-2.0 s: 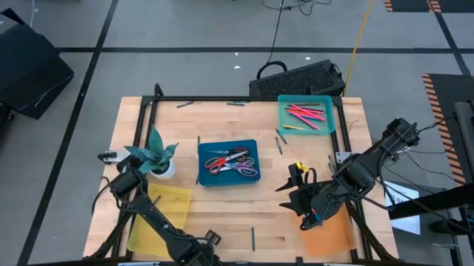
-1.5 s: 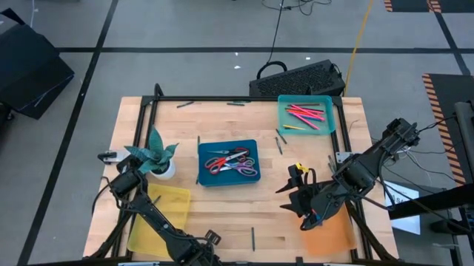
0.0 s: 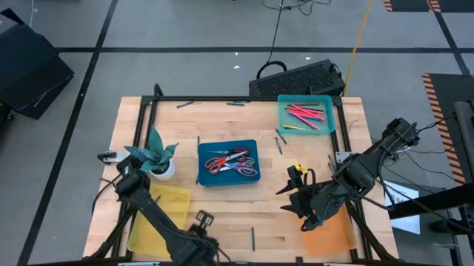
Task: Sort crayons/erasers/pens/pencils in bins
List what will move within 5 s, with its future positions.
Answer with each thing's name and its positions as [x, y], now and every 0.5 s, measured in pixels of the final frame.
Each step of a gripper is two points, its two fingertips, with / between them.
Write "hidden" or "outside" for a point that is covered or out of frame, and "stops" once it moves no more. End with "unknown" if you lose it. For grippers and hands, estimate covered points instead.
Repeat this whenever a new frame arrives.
blue tray: [229, 163] [229, 163] [229, 163] [229, 163] [229, 163] [229, 163] [234, 162] [239, 162] [233, 169] [232, 171] [238, 169]
red scissors: [224, 161] [224, 161] [224, 161] [224, 161] [224, 161] [224, 161] [229, 162] [234, 162] [228, 168] [226, 169] [233, 168]
purple scissors: [241, 168] [241, 168] [241, 168] [241, 168] [241, 168] [241, 168] [246, 166] [251, 165] [244, 172] [243, 174] [250, 172]
robot's left gripper: [198, 232]/[198, 233] [170, 203]/[170, 204] [160, 208]/[160, 208] [156, 204]/[158, 205] [159, 210]/[165, 213] [183, 179]/[190, 180] [194, 173]/[200, 174] [215, 176]/[220, 178] [203, 181]/[208, 183] [196, 182]/[202, 183] [218, 181]/[223, 183]

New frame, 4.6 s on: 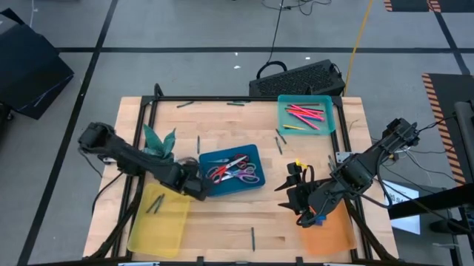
blue tray: [232, 171] [240, 168] [247, 166] stops
red scissors: [227, 169] [234, 168] [242, 166] stops
purple scissors: [243, 174] [251, 171] [260, 168] stops
black and red scissors: [230, 160] [237, 159] [243, 158] stops
robot's left gripper: [196, 185]/[202, 186] [215, 178]/[221, 180] [199, 172]/[205, 173] [198, 175]/[203, 176] [199, 176]/[200, 176] [198, 178]/[199, 179] [179, 209]/[180, 209] [161, 224]/[162, 224] [160, 218]/[165, 219] [178, 208]/[186, 211] [191, 191]/[197, 194]
robot's right gripper: [278, 204]/[275, 191] [278, 204]/[276, 191] [278, 203]/[276, 191] [278, 203]/[276, 191] [278, 204]/[276, 191] [281, 211]/[277, 199] [271, 229]/[263, 220] [256, 243]/[247, 238] [257, 240]/[248, 236] [255, 239]/[251, 237] [252, 238]/[251, 238]

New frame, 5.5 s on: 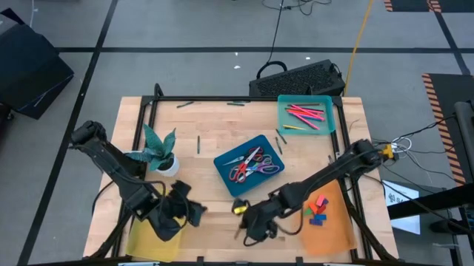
dark green crayon: [239, 229] [230, 208] [231, 205] [232, 203] [233, 201] [206, 193] hidden hidden hidden hidden hidden
robot's left gripper: [201, 204]/[207, 208] [220, 205]/[227, 210] [229, 208]/[234, 212] [234, 209]/[234, 209] [233, 207]/[234, 208] [194, 202]/[195, 203] [165, 215]/[166, 215] [162, 220]/[166, 220] [175, 220]/[183, 220] [216, 164]/[222, 167] [201, 123]/[210, 125]
robot's right gripper: [242, 229]/[241, 228] [234, 204]/[233, 204] [231, 199]/[231, 198] [232, 201]/[231, 201] [238, 212]/[234, 206] [269, 213]/[265, 200] [283, 223]/[280, 210] [280, 222]/[278, 210] [277, 226]/[273, 215] [270, 222]/[265, 210] [265, 193]/[265, 177]

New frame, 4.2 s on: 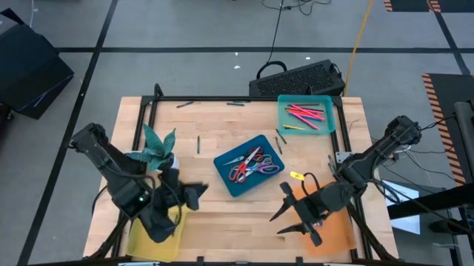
robot's left gripper: [202, 185]/[208, 187] [220, 142]/[227, 144] [189, 119]/[201, 120] [193, 133]/[203, 135] [192, 145]/[202, 146] [198, 145]/[198, 145] [210, 135]/[210, 135] [195, 197]/[195, 198] [153, 233]/[154, 234] [156, 215]/[158, 216] [157, 209]/[169, 214]
robot's right gripper: [277, 234]/[271, 222] [265, 205]/[264, 193] [262, 186]/[263, 171] [256, 164]/[259, 151] [257, 164]/[260, 151] [257, 166]/[260, 153] [264, 179]/[265, 165] [268, 189]/[269, 174] [261, 206]/[261, 192] [265, 181]/[271, 170] [237, 183]/[243, 174]

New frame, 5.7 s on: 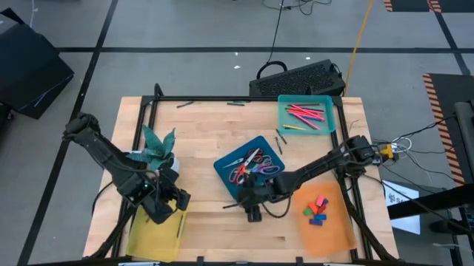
blue tray: [249, 168] [250, 168] [249, 173] [247, 187] [245, 194] stops
red scissors: [243, 168] [245, 167] [246, 169] [246, 181] [247, 187] stops
purple scissors: [261, 168] [261, 173] hidden [253, 202] stops
black and red scissors: [244, 159] [250, 159] [251, 164] [253, 176] [254, 181] stops
dark green crayon: [278, 146] [278, 146] [278, 146] [278, 146] [278, 146] hidden hidden hidden hidden hidden [243, 126]
robot's left gripper: [179, 191]/[190, 196] [187, 187]/[197, 192] [190, 180]/[201, 185] [188, 181]/[199, 187] [186, 173]/[196, 178] [210, 159]/[213, 171] [218, 132]/[220, 144] [217, 125]/[219, 136] [218, 104]/[222, 113] [215, 101]/[216, 110] [230, 122]/[228, 132]
robot's right gripper: [240, 205]/[239, 194] [231, 197]/[231, 197] [220, 188]/[220, 187] [217, 206]/[217, 205] [213, 208]/[215, 202] [266, 147]/[275, 138] [282, 150]/[290, 147] [273, 148]/[281, 147] [277, 149]/[280, 148] [274, 154]/[274, 154] [243, 131]/[243, 130]

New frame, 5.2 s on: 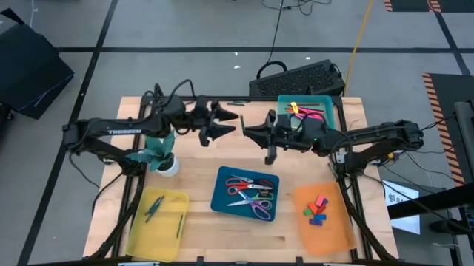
dark green crayon: [243, 126] [248, 124] [246, 120] [248, 117] [242, 123] hidden hidden hidden hidden hidden [150, 219]
orange tray with colorful erasers: [324, 219] [324, 219] [324, 219] [324, 219] [324, 219] [324, 219] [324, 219] [324, 219] [324, 219] [325, 221] [328, 228]
robot's left gripper: [238, 117]/[235, 128] [250, 119]/[245, 133] [247, 112]/[243, 125] [250, 117]/[250, 118] [246, 119]/[246, 120] [210, 187]/[210, 188] [156, 222]/[157, 223] [152, 224]/[152, 225] [149, 219]/[155, 226] [168, 215]/[174, 223] [172, 185]/[177, 191]
robot's right gripper: [243, 129]/[244, 128] [245, 129]/[245, 128] [248, 122]/[248, 121] [248, 120]/[248, 119] [253, 126]/[256, 116] [265, 133]/[269, 120] [269, 170]/[274, 159] [304, 158]/[315, 153] [317, 169]/[327, 164] [322, 175]/[329, 168] [331, 193]/[337, 185]

